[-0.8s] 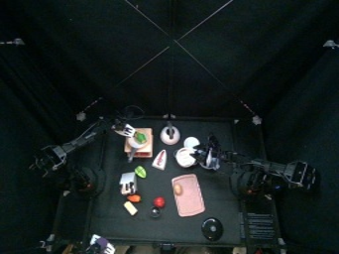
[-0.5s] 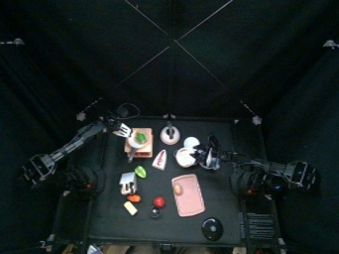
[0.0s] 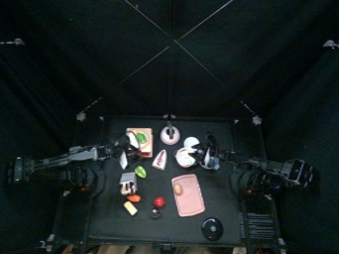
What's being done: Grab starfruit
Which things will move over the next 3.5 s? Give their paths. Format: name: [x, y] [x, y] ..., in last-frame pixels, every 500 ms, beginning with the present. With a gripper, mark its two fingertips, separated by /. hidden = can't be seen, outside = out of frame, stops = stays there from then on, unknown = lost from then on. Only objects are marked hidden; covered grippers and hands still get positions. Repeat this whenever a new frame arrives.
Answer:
robot's left gripper: [140, 149]/[143, 159] [147, 161]/[148, 173] [152, 163]/[152, 176] [150, 169]/[146, 181] [151, 170]/[146, 181] [149, 169]/[144, 179] stops

